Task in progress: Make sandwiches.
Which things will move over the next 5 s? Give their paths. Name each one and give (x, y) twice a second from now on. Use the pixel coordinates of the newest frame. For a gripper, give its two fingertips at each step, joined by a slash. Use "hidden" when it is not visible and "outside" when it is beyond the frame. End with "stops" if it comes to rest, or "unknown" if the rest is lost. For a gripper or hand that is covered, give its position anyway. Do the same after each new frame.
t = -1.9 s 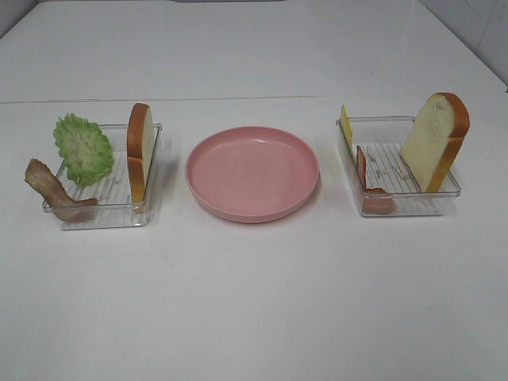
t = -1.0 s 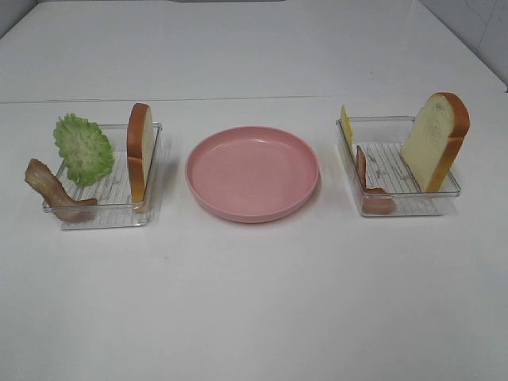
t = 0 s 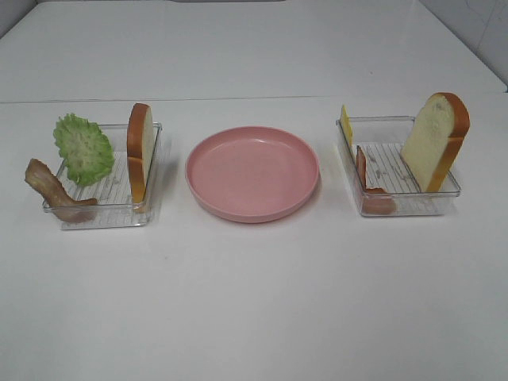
white bread slice: (141, 153) (141, 153) (141, 153) (141, 153) (141, 153) (141, 153) (141, 153) (137, 155) (132, 149) (172, 93) (235, 109)
left gripper: outside outside outside outside outside (97, 108)/(156, 111) (109, 132)/(164, 137) (118, 134)/(147, 139) (116, 121)/(138, 127) (144, 69)/(168, 71) (206, 94)/(224, 88)

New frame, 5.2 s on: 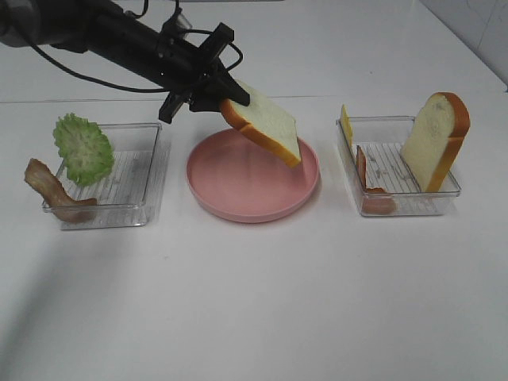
white bread slice: (262, 123) (269, 156) (254, 163) (253, 166) (252, 169) stops
green lettuce leaf: (83, 149) (83, 149) (83, 149) (83, 149) (83, 149) (83, 149) (84, 150) (86, 151) (88, 153) (91, 153) (137, 97)
left gripper: (233, 113)/(248, 103) (240, 143)/(259, 135) (213, 151)/(263, 132) (207, 131)/(252, 131) (141, 97)/(190, 93) (75, 64)/(128, 55) (48, 74)/(97, 65) (59, 103)/(95, 97) (71, 132)/(93, 130) (78, 137)/(86, 139) (126, 84)/(133, 86)

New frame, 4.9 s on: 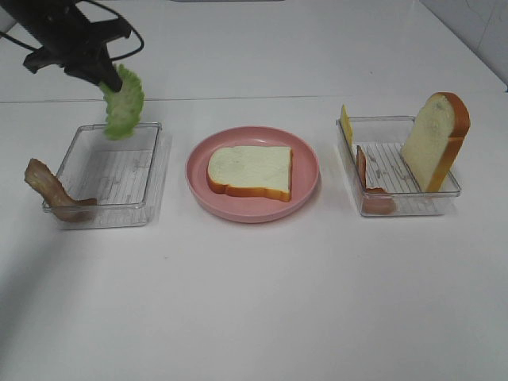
green lettuce leaf: (122, 102) (229, 67) (252, 95) (253, 137) (250, 158) (247, 164) stops
left gripper: (112, 88)/(119, 90) (219, 58)/(226, 53) (243, 86)/(250, 82) (246, 128)/(253, 127) (231, 147)/(257, 142) (185, 136)/(232, 128) (98, 85)/(151, 84) (25, 60)/(81, 63) (9, 131)/(55, 133) (2, 173)/(54, 173) (28, 187)/(68, 183)

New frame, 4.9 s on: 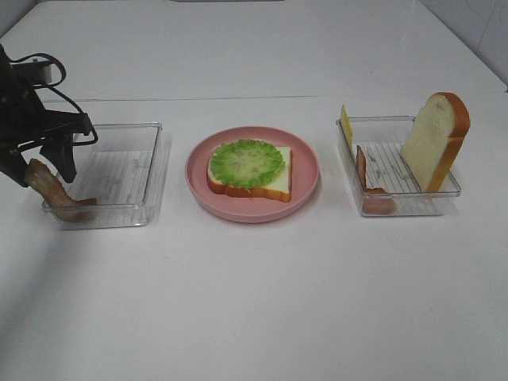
brown bacon strip: (57, 194) (60, 196) (104, 156) (150, 114) (207, 77) (274, 118) (271, 148) (263, 151) (254, 153) (251, 156) (247, 160)
left gripper: (25, 187)/(70, 183) (45, 191)/(55, 188) (93, 151)/(99, 148) (143, 108)/(148, 104) (198, 71)/(203, 67) (270, 109)/(275, 106) (259, 144)/(264, 141) (244, 149)/(250, 146) (227, 142)/(236, 142) (169, 101)/(202, 111) (112, 60)/(168, 79)

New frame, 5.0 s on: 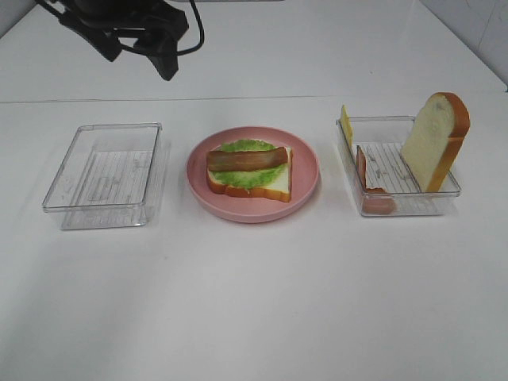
right gripper: outside outside outside outside outside outside outside (350, 108)/(398, 112) (346, 139)/(386, 142) (343, 168)/(373, 170) (351, 167)/(364, 168)

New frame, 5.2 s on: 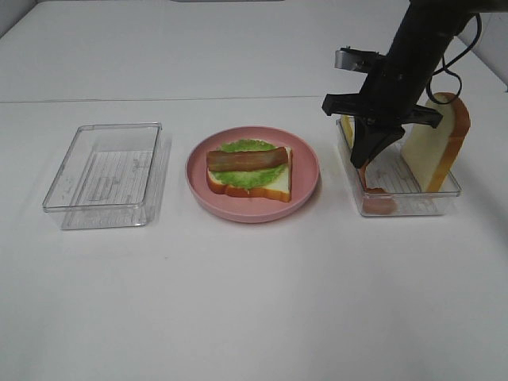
pinkish bacon slice: (371, 186) (309, 119) (237, 95) (209, 121) (243, 138) (255, 149) (252, 158) (250, 163) stops
right gripper: (355, 166)/(360, 167) (312, 95)/(317, 101) (241, 68)/(245, 76) (215, 96)/(219, 104) (255, 123)/(260, 129) (276, 139)/(285, 142) (268, 139)/(298, 144) (287, 122)/(327, 124) (326, 97)/(368, 87) (331, 113)/(368, 107) (333, 124)/(367, 119)

